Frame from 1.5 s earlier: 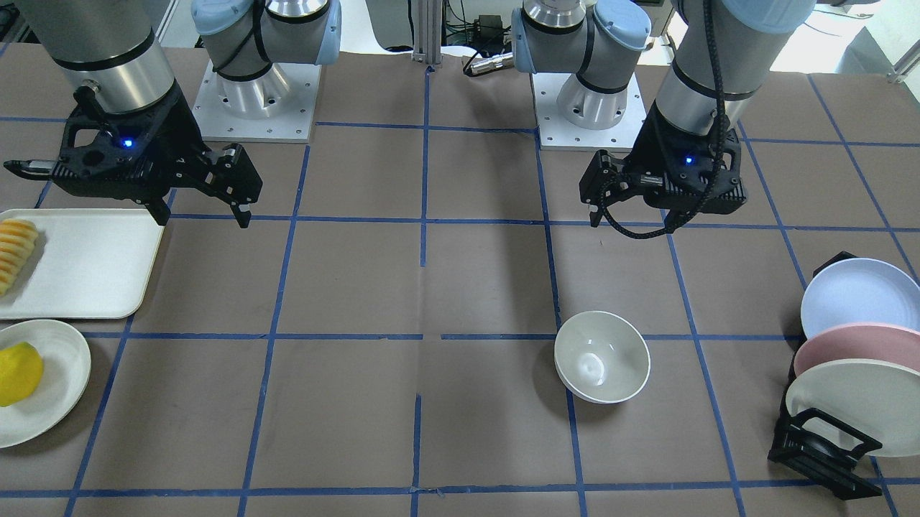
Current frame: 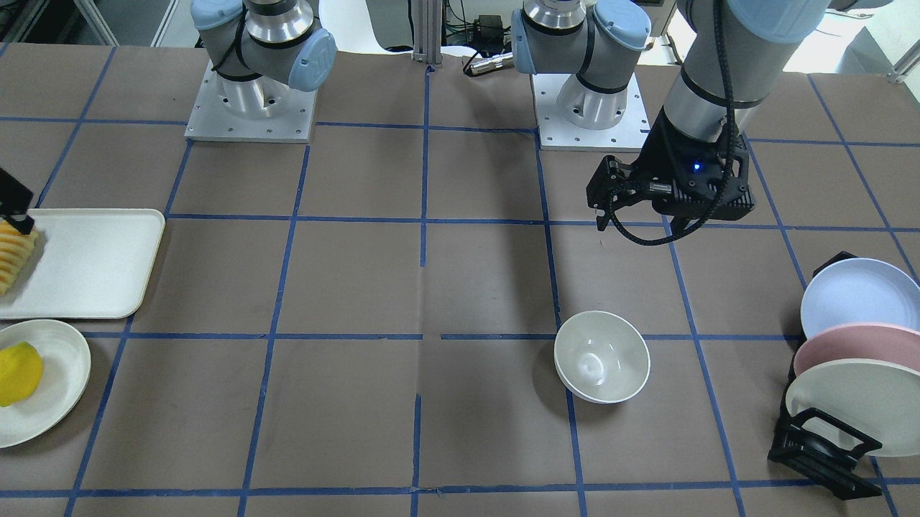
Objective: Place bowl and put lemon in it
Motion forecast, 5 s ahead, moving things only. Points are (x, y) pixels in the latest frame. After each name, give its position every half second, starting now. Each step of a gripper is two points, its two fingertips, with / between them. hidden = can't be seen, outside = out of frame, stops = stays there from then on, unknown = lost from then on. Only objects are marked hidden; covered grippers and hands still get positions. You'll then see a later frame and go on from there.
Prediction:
white bowl: (602, 356) (602, 356) (602, 356) (603, 356) (603, 356) (570, 351) (517, 343) (465, 335) (427, 316) (414, 308) (417, 309)
yellow lemon: (13, 373) (13, 373) (13, 373) (12, 374) (11, 376) (29, 346) (60, 299) (91, 251) (172, 244) (212, 243) (217, 252)
robot's left gripper: (670, 232)/(603, 227) (702, 259)/(640, 259) (712, 311)/(656, 315) (687, 352)/(637, 358) (660, 360)/(628, 363) (640, 364)/(640, 364) (621, 358)/(621, 358) (516, 339)/(516, 339) (460, 316)/(460, 316) (459, 307)/(459, 307) (474, 311)/(454, 313)
robot's right gripper: (41, 233)/outside outside (22, 342)/outside (49, 364)/outside (47, 371)/(5, 376) (37, 367)/(1, 372) (38, 296)/outside (125, 246)/(79, 248) (237, 241)/(192, 240) (250, 240)/(205, 239) (251, 240)/(206, 240)

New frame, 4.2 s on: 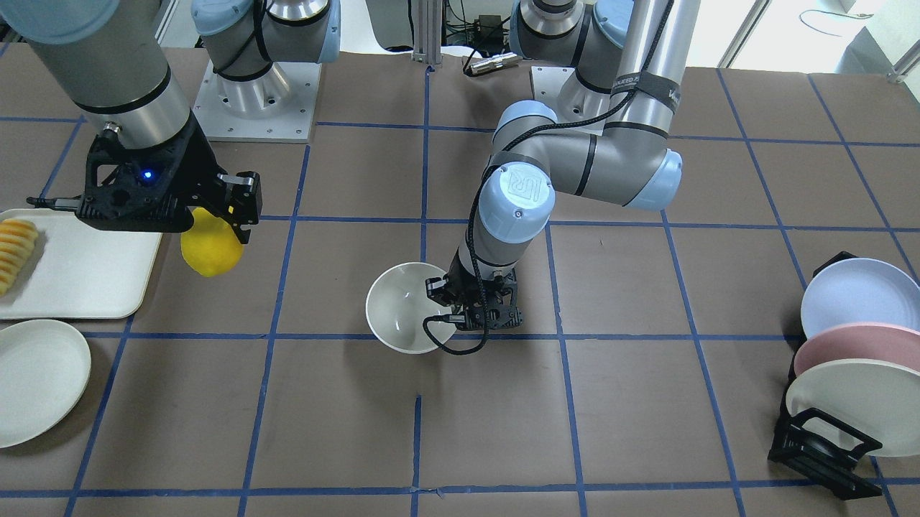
yellow lemon: (211, 243) (213, 243) (221, 262) (264, 280) (334, 295) (404, 310) (418, 314) stops
robot's left gripper: (458, 309)/(458, 309) (460, 307)/(459, 307) (505, 315)/(465, 319) (578, 298)/(518, 299) (609, 270)/(546, 267) (614, 255)/(550, 253) (616, 242)/(552, 240) (631, 234)/(567, 234) (636, 228)/(573, 228) stops
robot's right gripper: (248, 240)/(204, 239) (250, 240)/(206, 239) (251, 244)/(206, 244) (309, 298)/(268, 298) (418, 317)/(383, 318) (438, 306)/(405, 306) (436, 306)/(405, 305) (438, 306)/(406, 306) (448, 303)/(395, 303) (393, 255)/(332, 252) (290, 199)/(222, 197)

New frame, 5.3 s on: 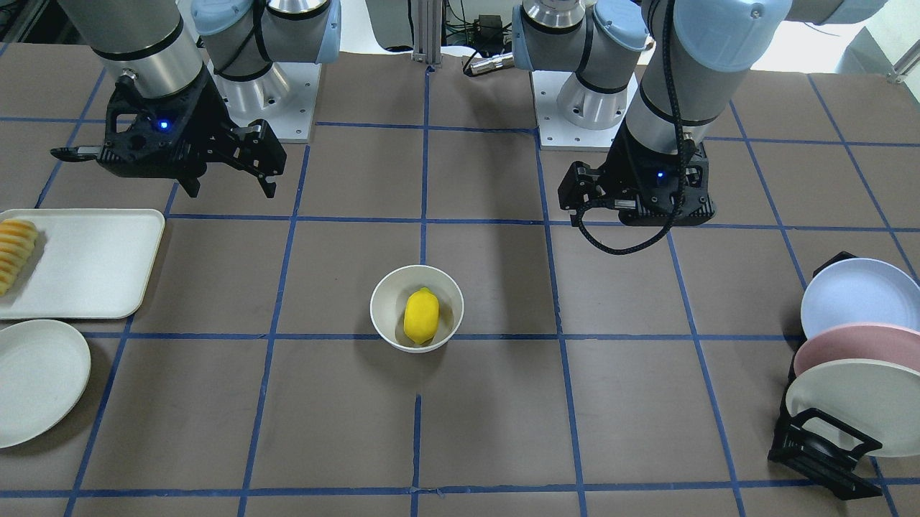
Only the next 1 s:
robot's left gripper: (641, 221)/(577, 222) (650, 212)/(584, 213) (673, 199)/(607, 203)

